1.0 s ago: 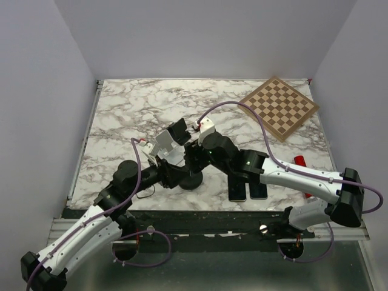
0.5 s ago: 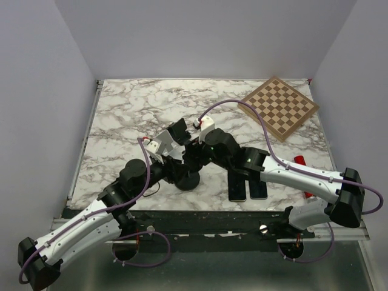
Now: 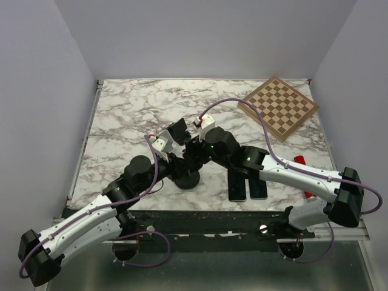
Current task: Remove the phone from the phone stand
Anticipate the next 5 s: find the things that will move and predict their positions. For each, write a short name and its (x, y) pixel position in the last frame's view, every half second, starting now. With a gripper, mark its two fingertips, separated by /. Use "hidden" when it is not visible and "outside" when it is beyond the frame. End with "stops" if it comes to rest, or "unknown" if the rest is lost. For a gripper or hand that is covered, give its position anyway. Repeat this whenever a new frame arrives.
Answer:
black smartphone: (190, 159) (190, 159) (189, 159) (189, 161) (192, 156) (194, 157) (212, 156) (221, 178) (220, 184) stops
robot's left gripper: (187, 160)/(192, 162) (187, 159)/(192, 162) (187, 159)/(192, 162) (186, 163)/(190, 166) (186, 166)/(188, 167) (185, 170)/(185, 170) (174, 165)/(185, 172) (175, 159)/(187, 165) (148, 129)/(167, 136) (144, 133)/(163, 140) (142, 132)/(162, 138)
robot's right gripper: (183, 155)/(198, 146) (183, 154)/(198, 145) (182, 154)/(196, 145) (182, 155)/(196, 144) (186, 157)/(194, 144) (185, 158)/(192, 148) (200, 142)/(213, 138) (215, 167)/(230, 169) (211, 175)/(227, 176) stops

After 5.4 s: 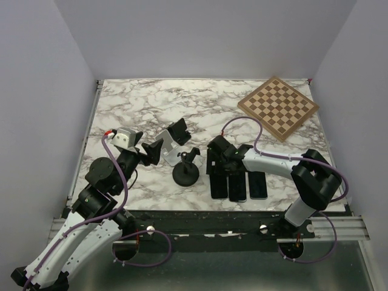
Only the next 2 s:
robot's left gripper: (142, 132)/(162, 138) (142, 132)/(162, 138) (137, 133)/(156, 138) (114, 137)/(135, 138) (110, 137)/(130, 137)
robot's right gripper: (209, 172)/(227, 173) (210, 166)/(228, 167) (244, 140)/(260, 143) (288, 146)/(297, 149) (288, 145)/(297, 150)

